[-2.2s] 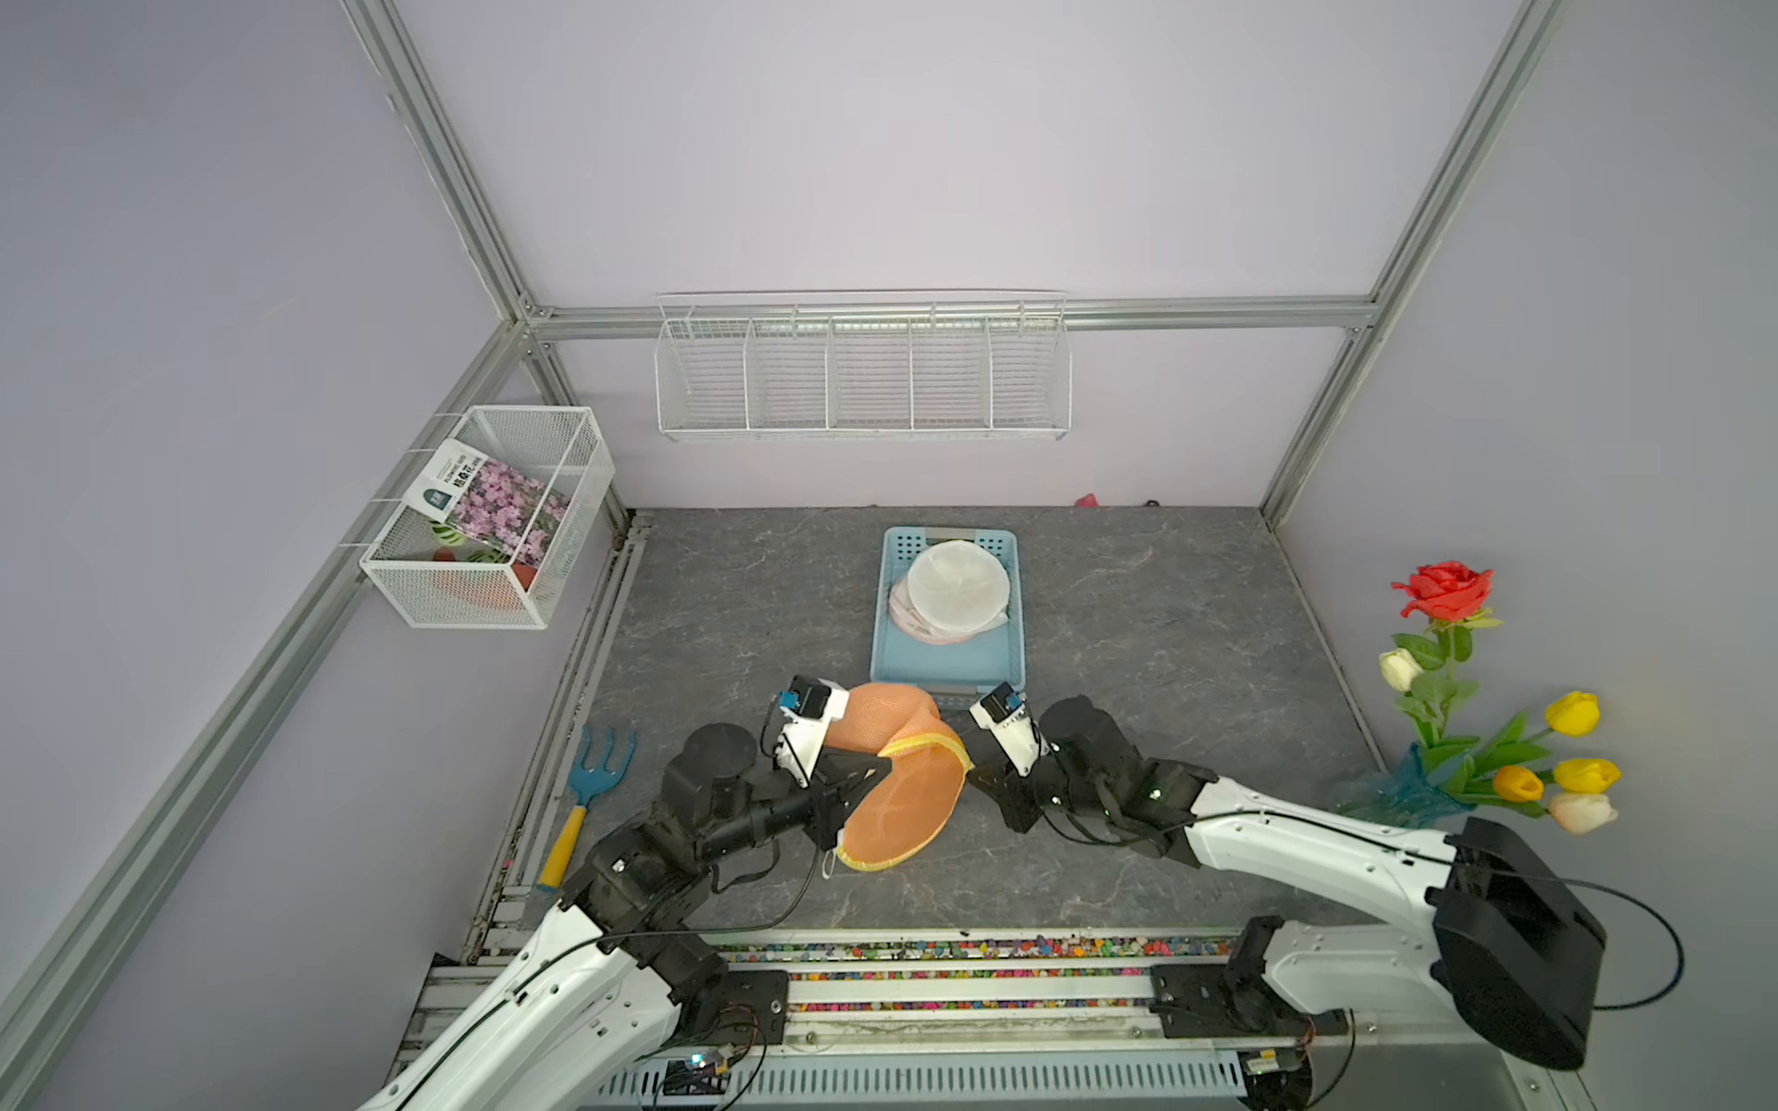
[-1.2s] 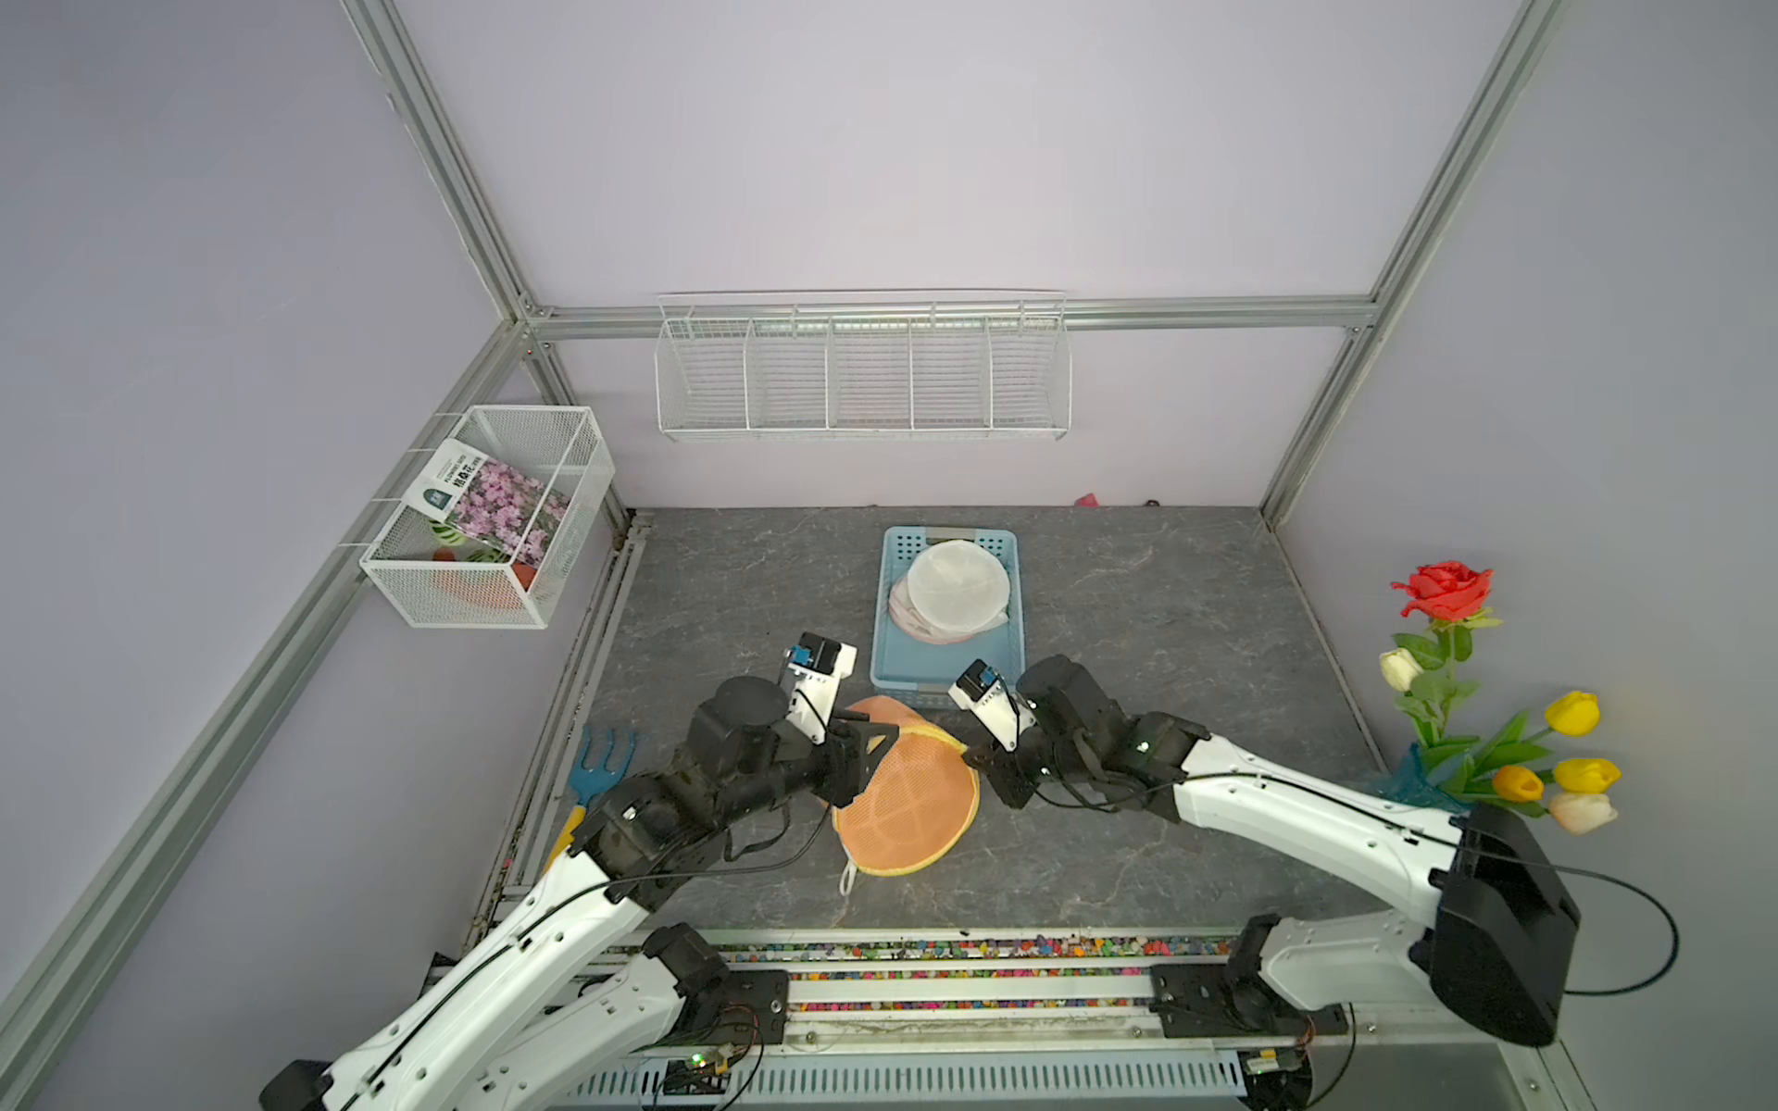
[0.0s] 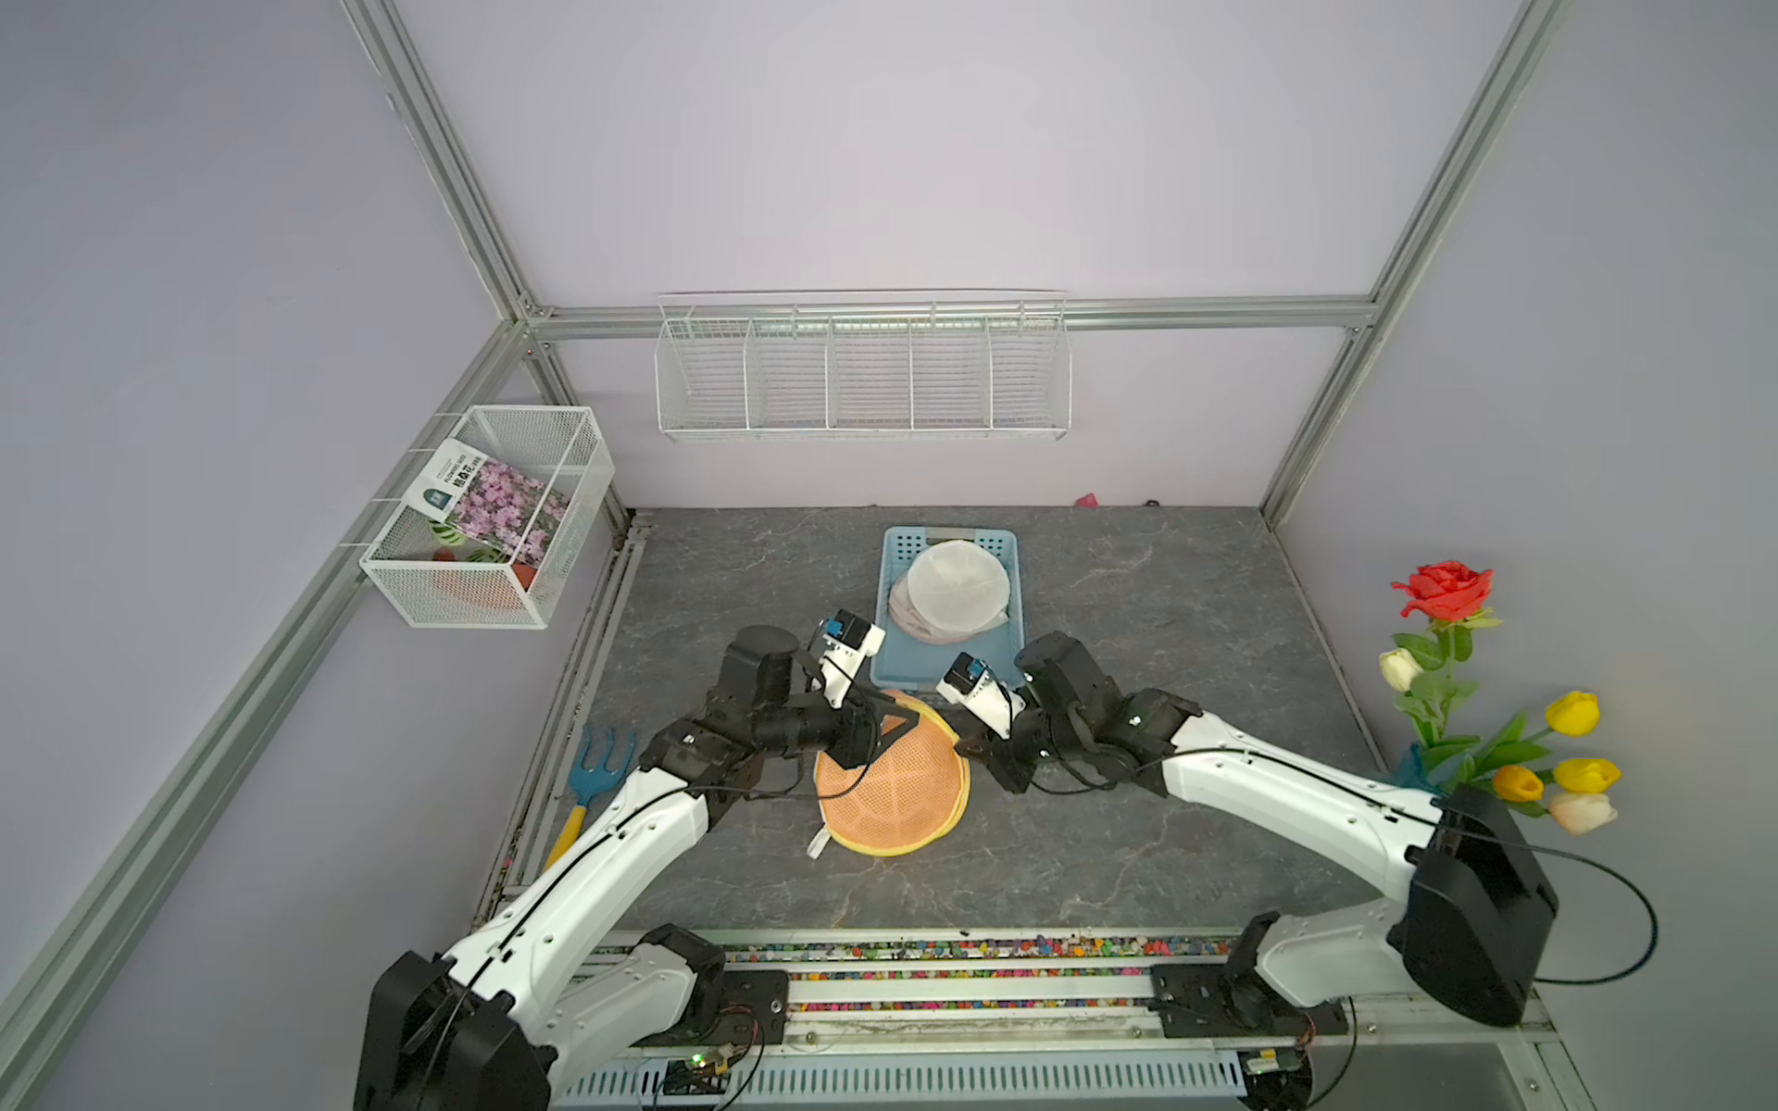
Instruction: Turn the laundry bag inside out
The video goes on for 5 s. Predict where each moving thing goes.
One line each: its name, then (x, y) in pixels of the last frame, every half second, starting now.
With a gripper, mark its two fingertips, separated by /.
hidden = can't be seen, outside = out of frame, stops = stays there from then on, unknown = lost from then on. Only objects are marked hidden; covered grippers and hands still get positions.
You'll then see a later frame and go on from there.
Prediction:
orange mesh laundry bag: (892, 775) (889, 767) (889, 768) (908, 780) (909, 781) (914, 783) (912, 780) (939, 780) (907, 754) stops
robot's left gripper: (894, 705)/(917, 720) (867, 670)/(895, 685) (887, 686)/(911, 699) (907, 722)/(923, 735) (909, 707)/(932, 729) (895, 721)/(920, 741) (885, 714)/(912, 736) (905, 739)/(908, 741) (867, 726)/(869, 727) (843, 713)/(846, 713) (845, 765)/(861, 767)
robot's right gripper: (957, 750)/(960, 745) (948, 736)/(950, 730) (949, 732)/(951, 726) (946, 720)/(948, 715) (939, 720)/(942, 715) (939, 721)/(941, 716) (938, 722)/(940, 717) (936, 720)/(938, 715) (966, 735)/(968, 730) (968, 774)/(971, 770) (959, 708)/(963, 705)

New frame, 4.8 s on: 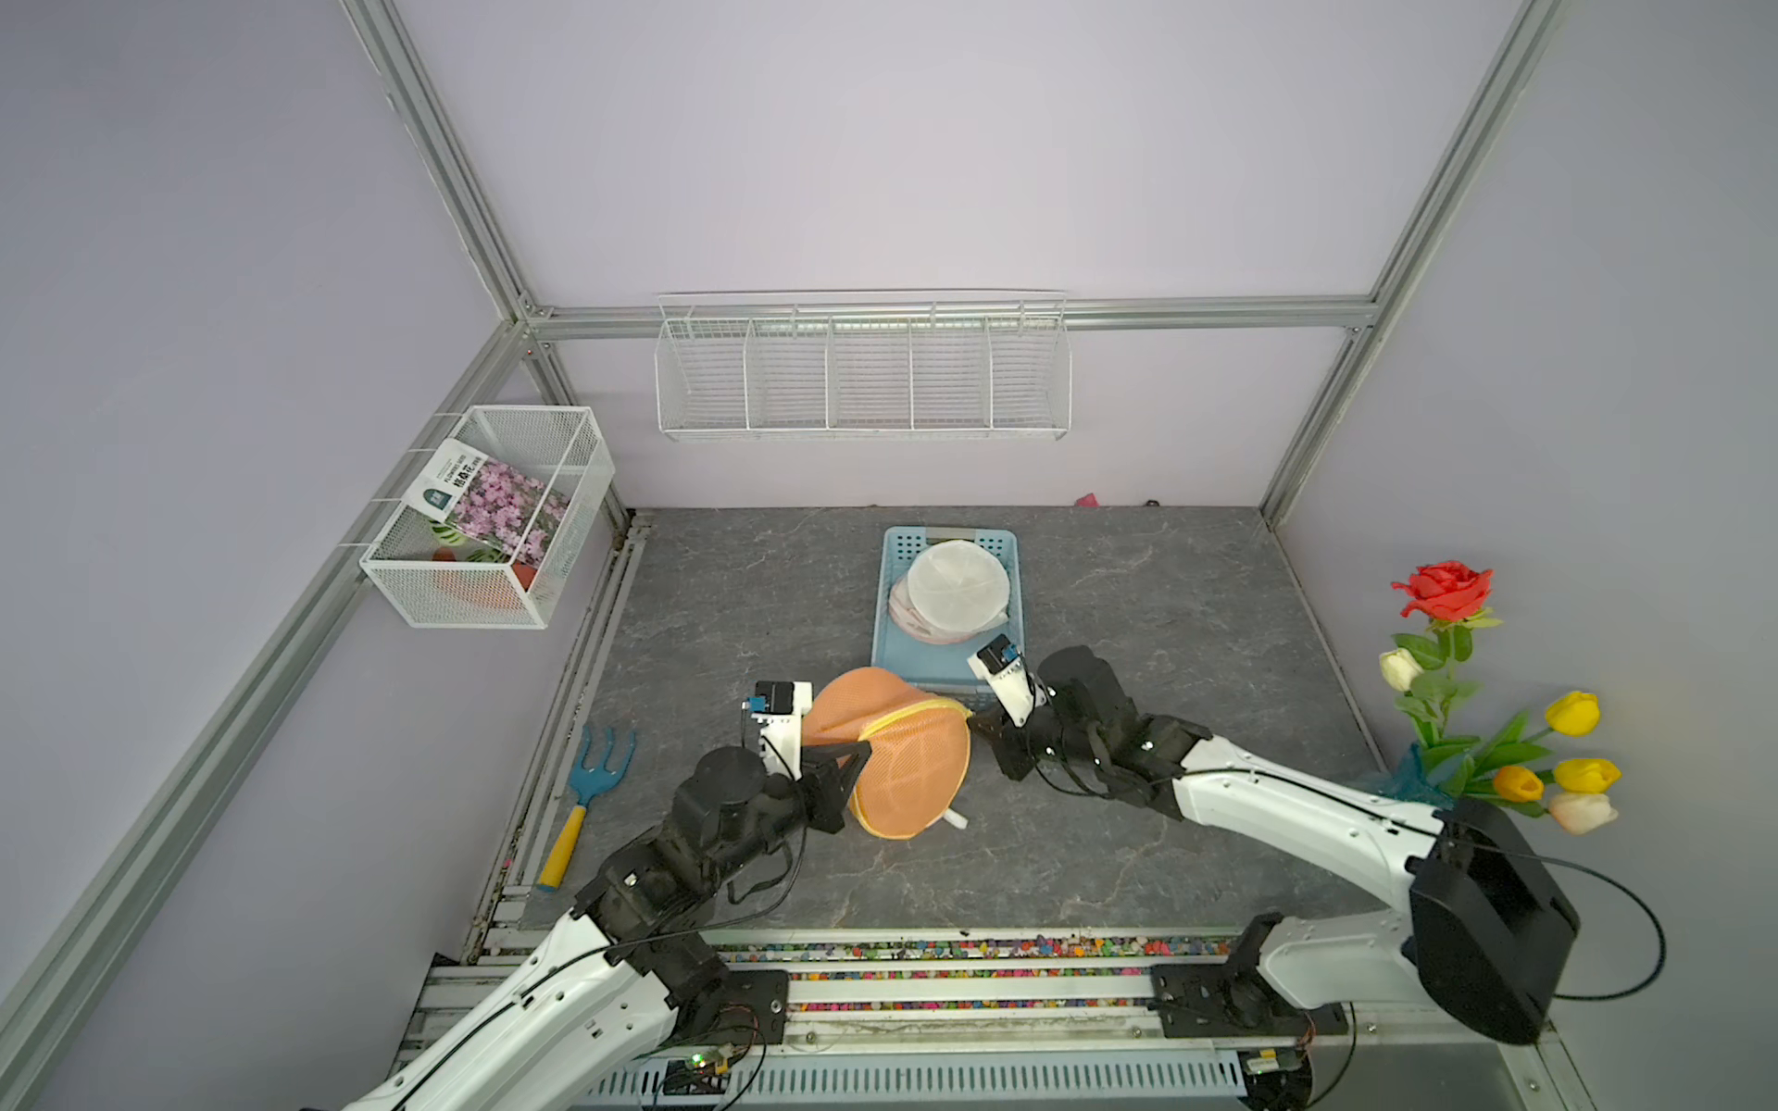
orange mesh laundry bag: (889, 750) (903, 775) (908, 797) (897, 817) (892, 819) (894, 793) (907, 777) (912, 772) (921, 778) (897, 781) (811, 753)
robot's left gripper: (863, 747)/(865, 747) (798, 740)/(862, 741) (880, 731)/(937, 743) (894, 774)/(953, 796) (918, 783)/(953, 797) (921, 777)/(925, 778) (896, 769)/(899, 770) (870, 754)/(874, 756) (910, 751)/(914, 753) (931, 796)/(933, 799) (729, 675)/(809, 691)
robot's right gripper: (969, 723)/(973, 720) (962, 713)/(966, 710) (958, 731)/(962, 727) (958, 750)/(963, 746) (951, 751)/(956, 748) (952, 755)/(957, 751) (965, 775)/(969, 771) (976, 804)/(980, 801) (978, 804)/(1015, 756) (944, 778)/(957, 750) (838, 752)/(840, 750)

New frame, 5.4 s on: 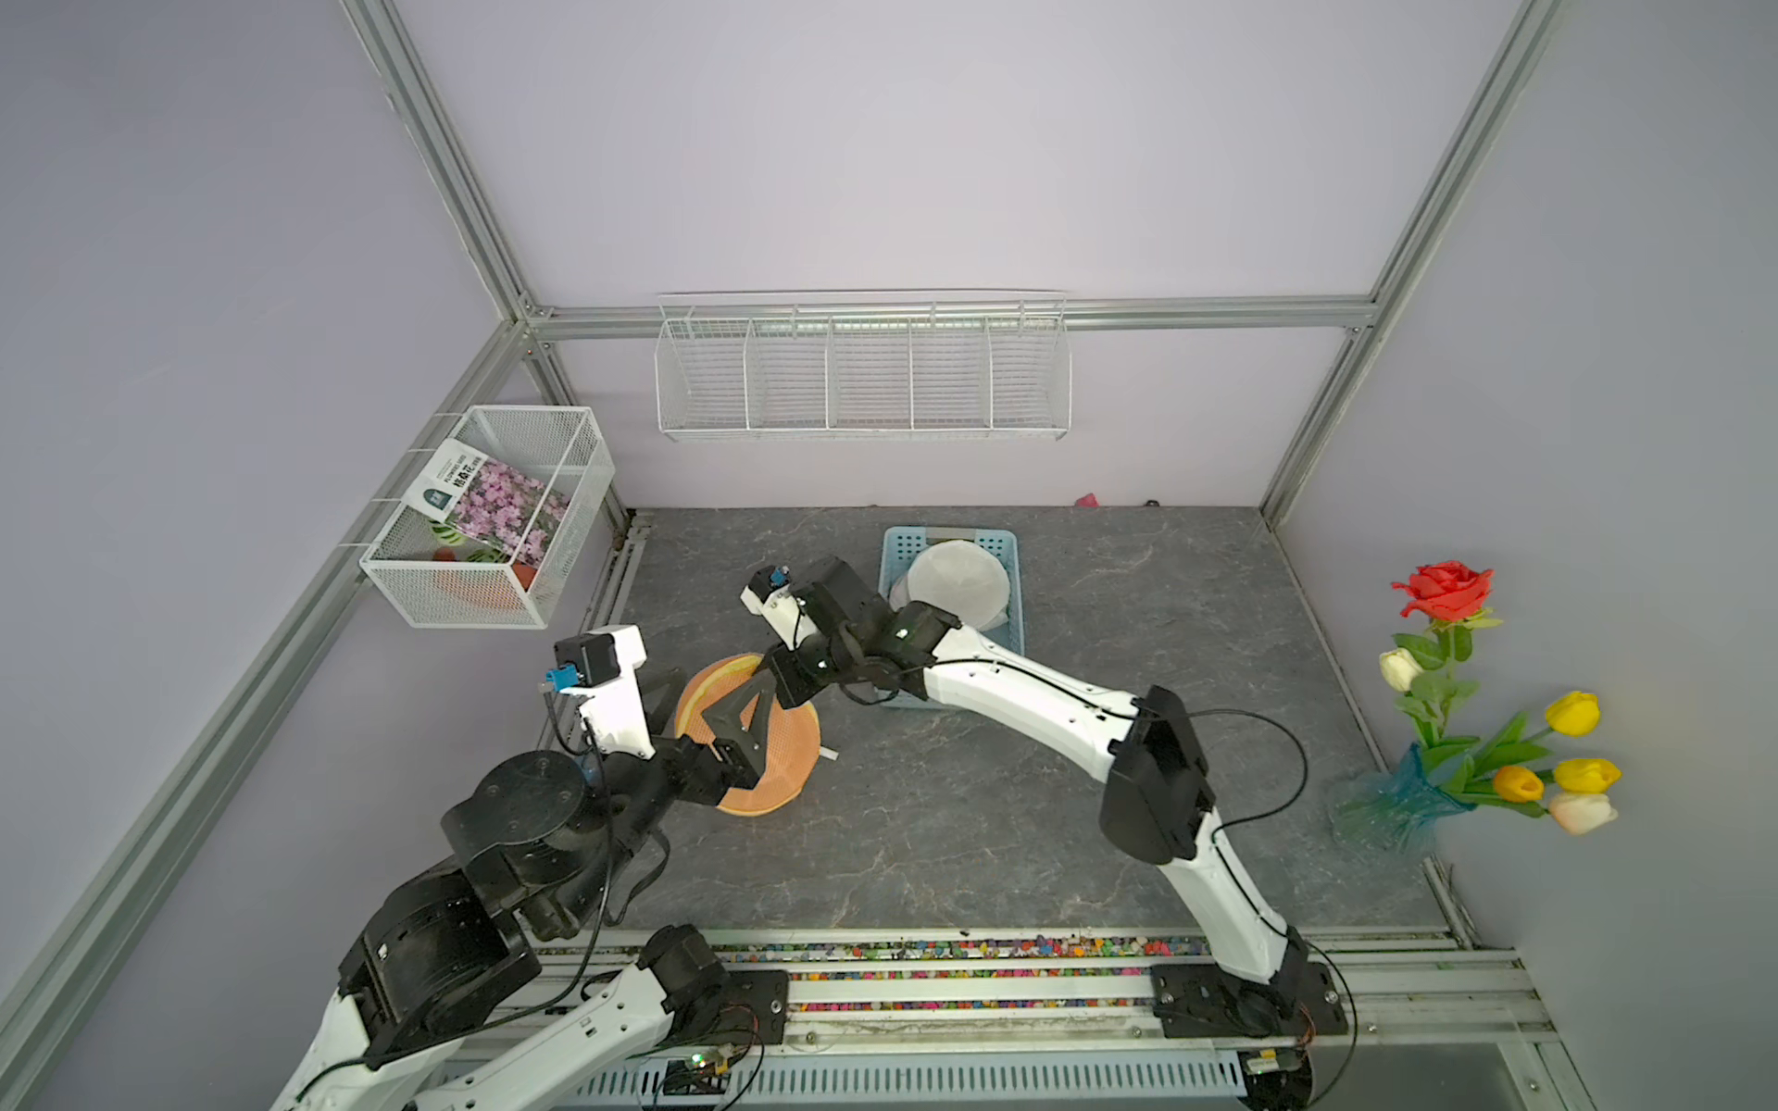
white mesh laundry bag with pink trim: (950, 592) (950, 592) (950, 592) (950, 592) (950, 592) (940, 579) (928, 558) (916, 531) (913, 573) (910, 616) (890, 640)
robot's left gripper: (686, 671)/(772, 676) (675, 685)/(759, 690) (709, 698)/(792, 705) (727, 705)/(807, 712) (735, 702)/(815, 709) (742, 703)/(822, 710) (758, 704)/(834, 710) (771, 663)/(841, 683) (819, 679)/(875, 700) (844, 679)/(901, 704) (827, 639)/(850, 671)
robot's right gripper: (756, 677)/(758, 676) (772, 670)/(821, 648) (887, 607)/(933, 589) (893, 590)/(928, 577) (903, 602)/(925, 594) (920, 594)/(921, 593) (934, 530)/(935, 529) (954, 488)/(956, 487) (977, 573)/(977, 572) (986, 592)/(986, 591) (965, 613)/(964, 612)

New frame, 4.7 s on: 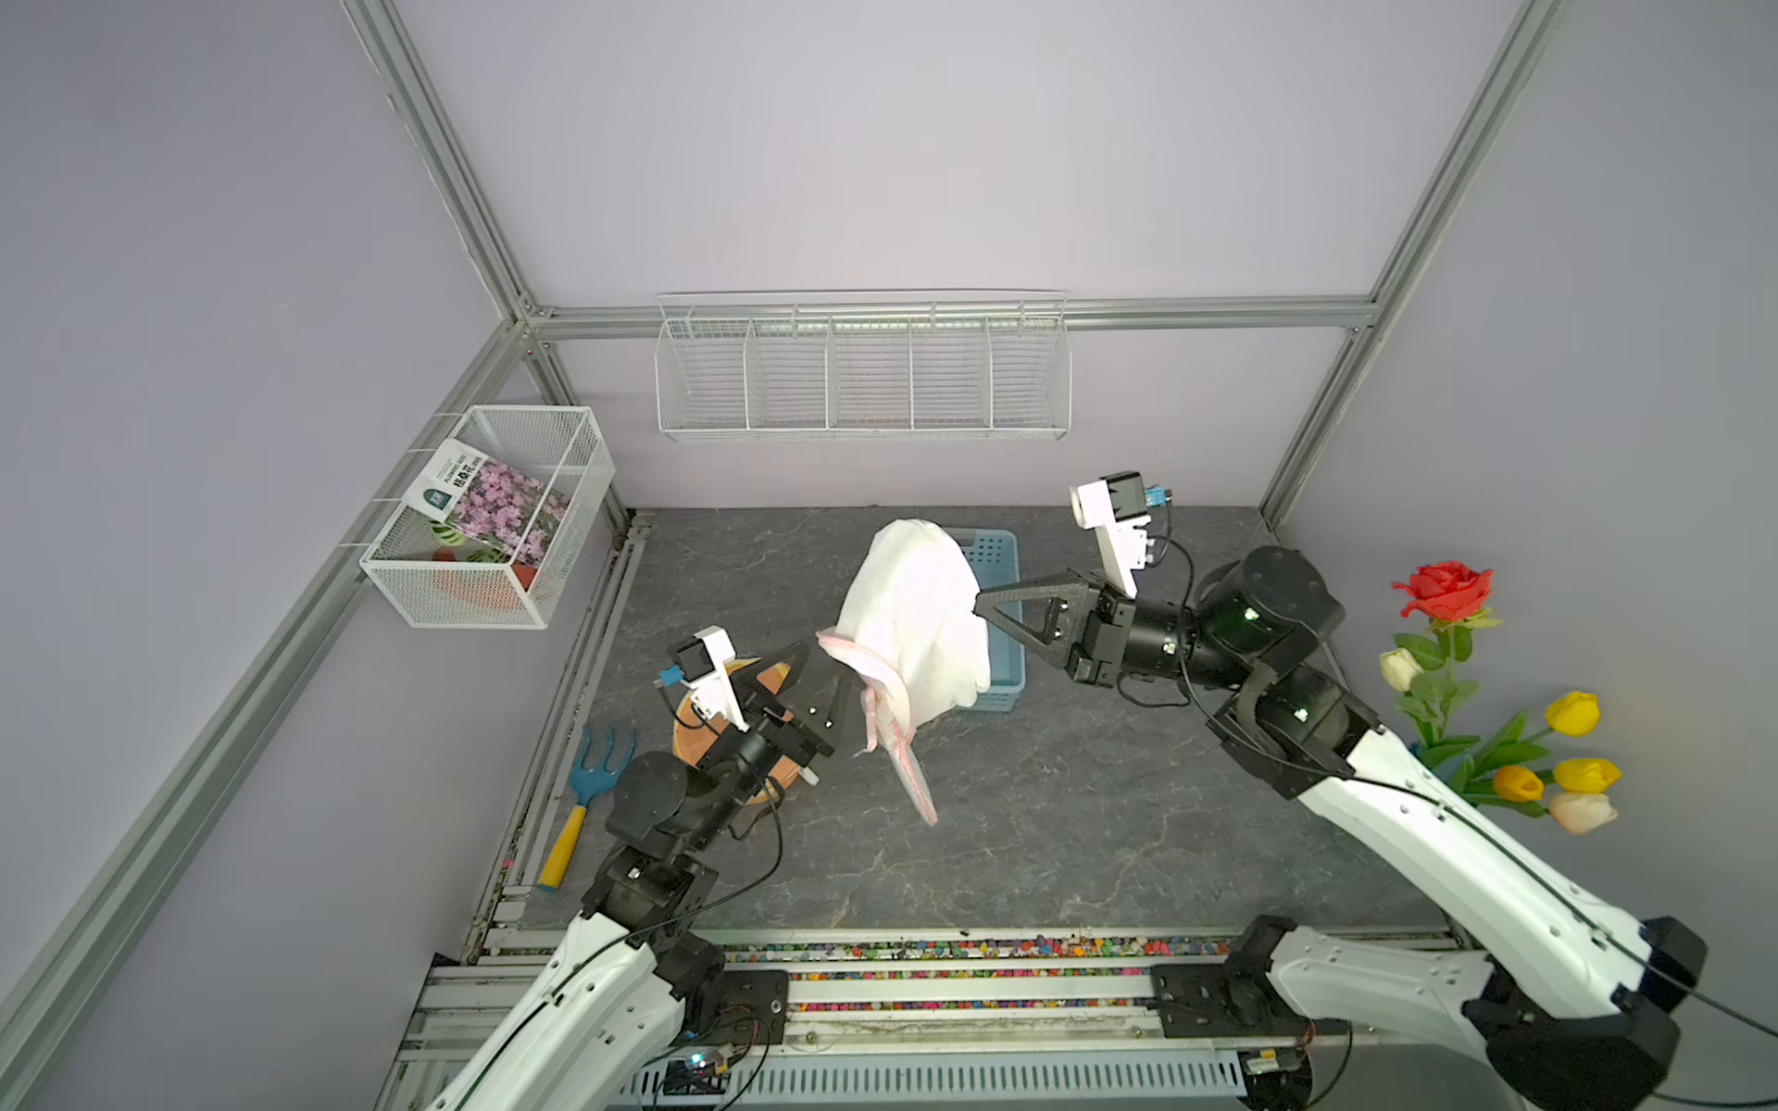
white mesh laundry bag with pink trim: (908, 636) (872, 645) (833, 656) (844, 658) (847, 668) (847, 678) (847, 688) (886, 710) (908, 706) (908, 708) (894, 688)
robot's left gripper: (807, 645)/(851, 660) (828, 640)/(842, 687) (820, 618)/(826, 671) (800, 646)/(800, 648) (825, 665)/(826, 666) (831, 667)/(833, 668) (822, 667)/(823, 668) (857, 703)/(858, 703) (878, 694)/(878, 695) (895, 724)/(896, 724) (855, 722)/(857, 721)
robot's right gripper: (974, 603)/(974, 602) (943, 614)/(943, 613) (906, 636)/(905, 635) (939, 618)/(938, 617) (973, 700)/(995, 679) (906, 752)/(935, 722) (917, 723)/(918, 721) (967, 672)/(968, 671) (983, 650)/(984, 649) (994, 647)/(995, 646) (1038, 603)/(1073, 591)

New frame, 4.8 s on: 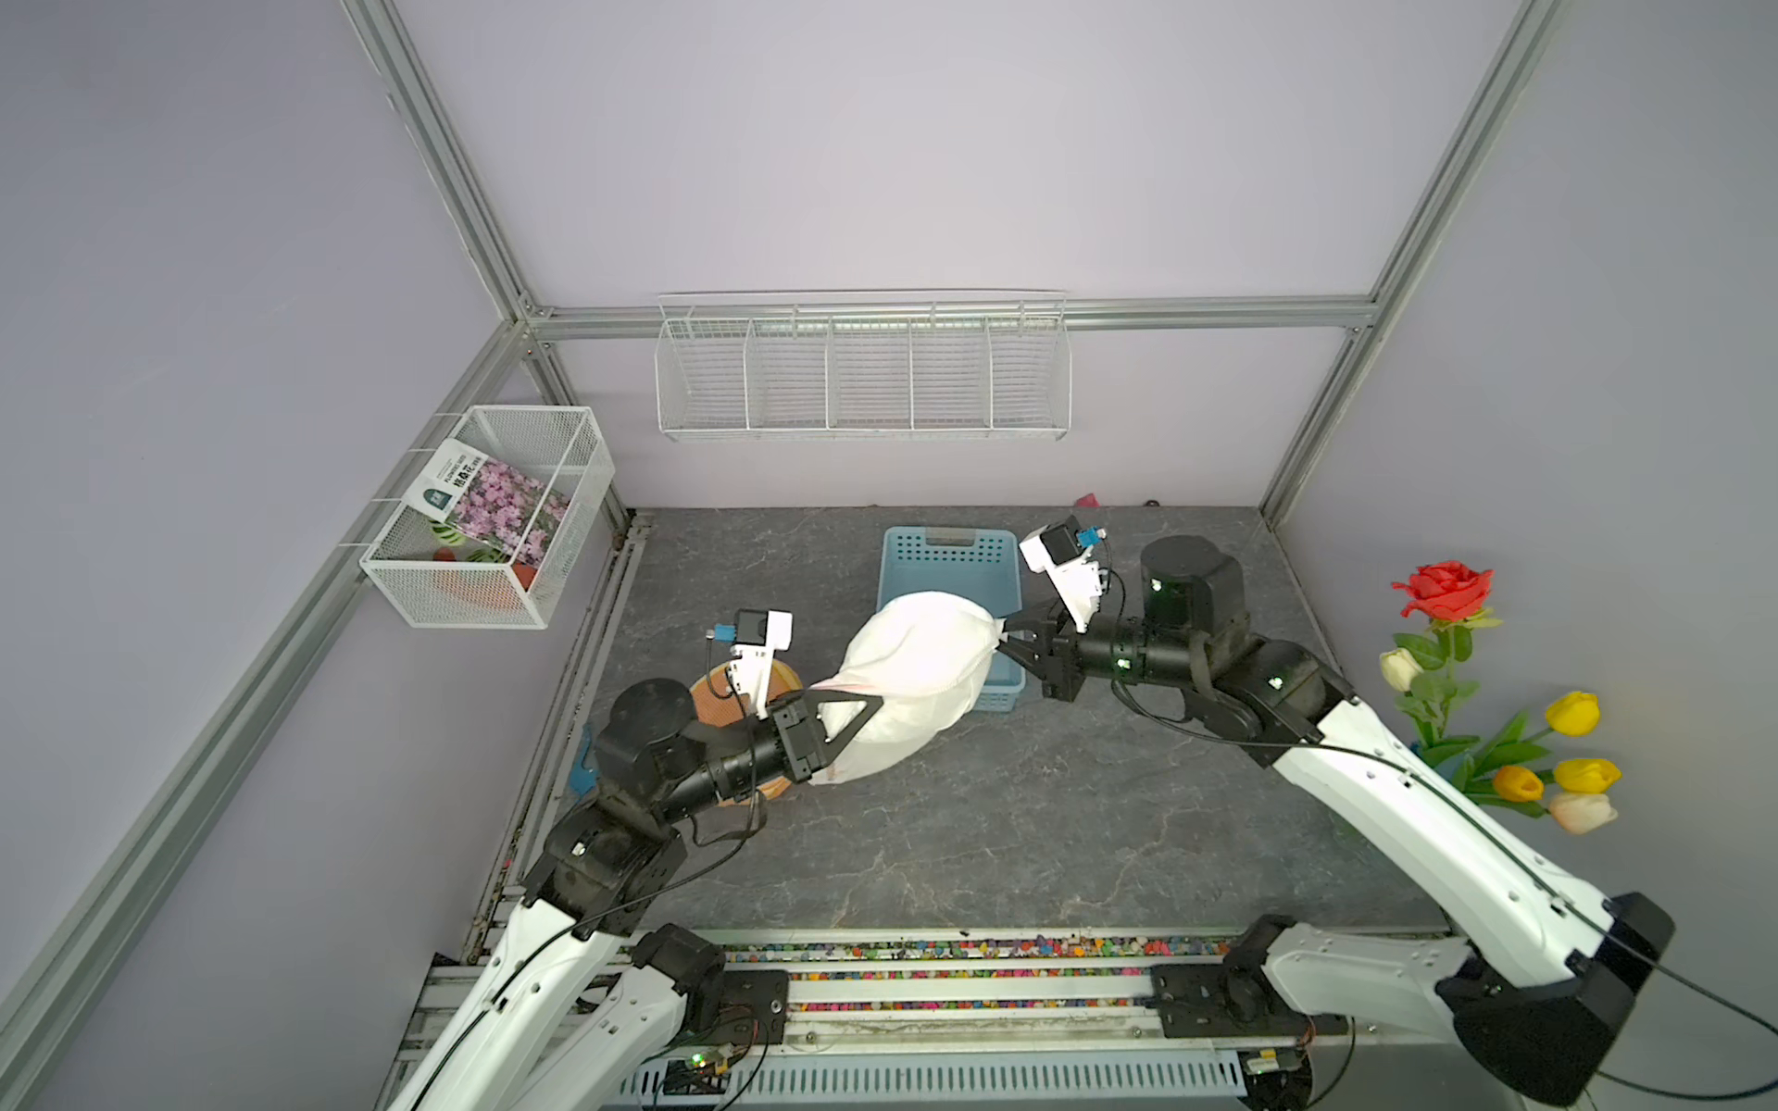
white mesh laundry bag with pink trim: (906, 683) (882, 693) (864, 703) (844, 710) (830, 684) (826, 680) (845, 672) (868, 668) (881, 688) (919, 758) (928, 768)
robot's left gripper: (873, 702)/(874, 702) (853, 708)/(854, 707) (846, 680)/(846, 680) (833, 682)/(833, 681) (803, 666)/(803, 666) (795, 665)/(795, 665) (797, 662)/(797, 661) (792, 672)/(804, 670) (804, 675)/(824, 675) (816, 667)/(852, 677) (912, 734)/(933, 758)
robot's right gripper: (986, 629)/(988, 627) (1031, 642)/(1054, 625) (931, 741)/(948, 725) (874, 726)/(888, 714) (870, 740)/(877, 729) (835, 712)/(839, 707) (837, 673)/(837, 673) (880, 685)/(881, 684) (891, 710)/(892, 710) (922, 778)/(924, 777) (946, 799)/(948, 798)

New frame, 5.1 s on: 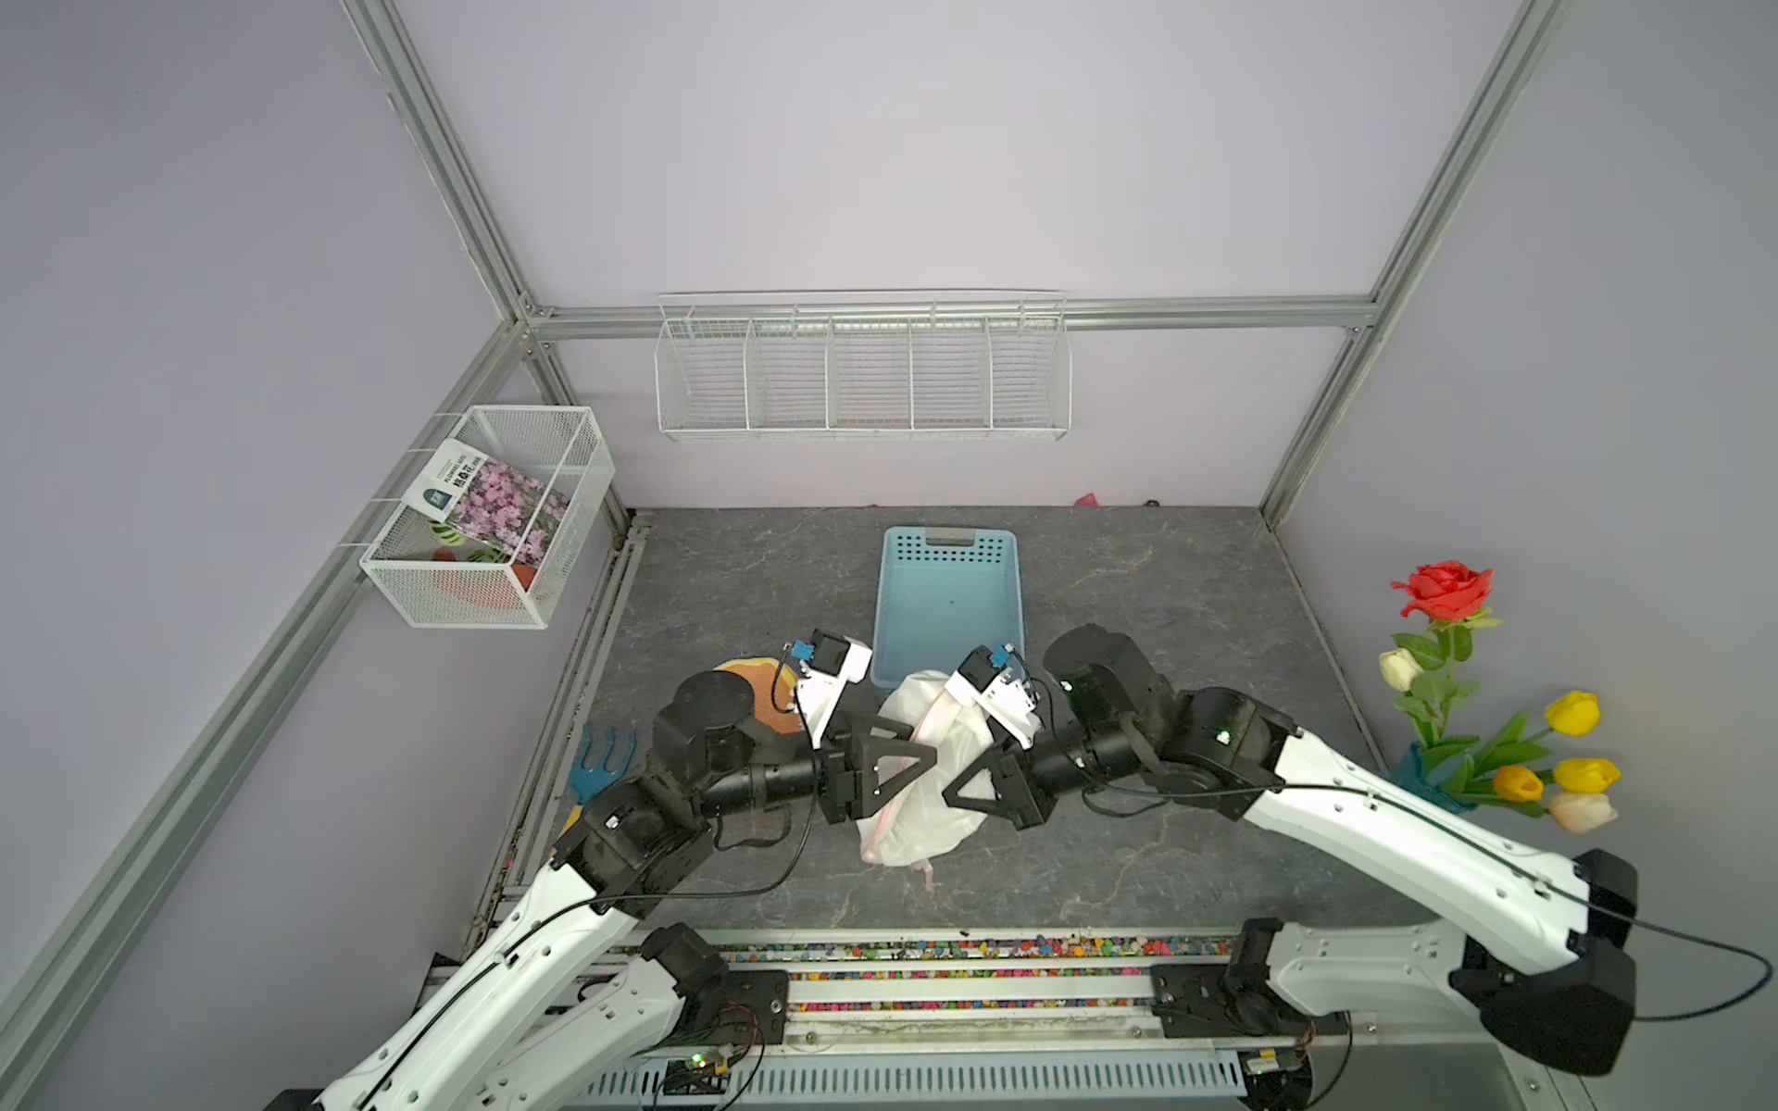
white mesh laundry bag with pink trim: (928, 767) (912, 777) (921, 785) (942, 734) (948, 694) (945, 687) (942, 678) (939, 690) (913, 705) (903, 697) (983, 694)
robot's left gripper: (912, 733)/(933, 757) (906, 703)/(907, 704) (852, 695)/(854, 695) (830, 693)/(860, 696) (848, 711)/(870, 715) (864, 699)/(868, 700) (834, 702)/(835, 702) (879, 664)/(880, 664) (910, 686)/(910, 687) (849, 663)/(873, 659) (832, 679)/(853, 677)
robot's right gripper: (946, 799)/(947, 798) (928, 820)/(929, 819) (947, 811)/(948, 809) (971, 748)/(972, 746) (948, 725)/(949, 723) (944, 716)/(945, 714) (965, 708)/(966, 707) (951, 752)/(950, 751) (929, 738)/(929, 737) (927, 735)/(928, 734) (968, 708)/(968, 707)

